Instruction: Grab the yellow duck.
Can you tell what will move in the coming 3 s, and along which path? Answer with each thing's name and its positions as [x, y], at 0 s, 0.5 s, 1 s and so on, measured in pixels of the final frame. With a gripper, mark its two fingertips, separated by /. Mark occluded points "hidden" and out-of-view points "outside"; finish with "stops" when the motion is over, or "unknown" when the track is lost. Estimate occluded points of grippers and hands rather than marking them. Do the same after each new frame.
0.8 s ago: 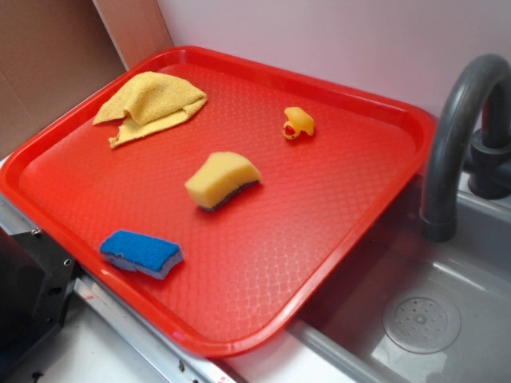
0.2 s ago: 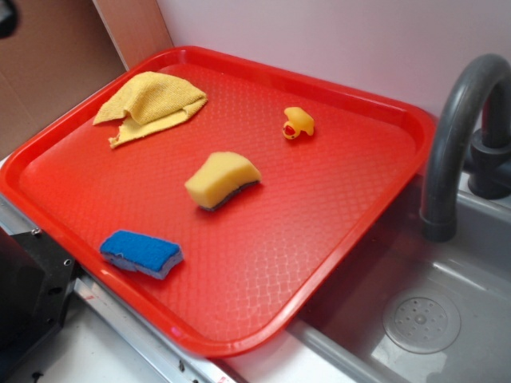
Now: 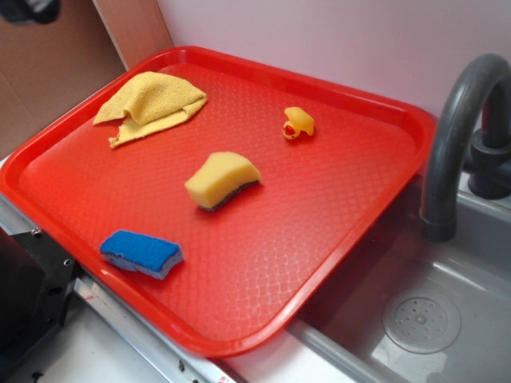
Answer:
yellow rubber duck: [299, 122] [299, 122] [299, 122] [299, 122] [299, 122] [301, 123] [255, 132]
robot's right gripper: outside/[44, 19] [99, 43]/[153, 39] [207, 77]/[260, 78] [258, 97]/[315, 102] [270, 126]/[323, 137] [283, 131]/[324, 140] [250, 131]/[284, 139]

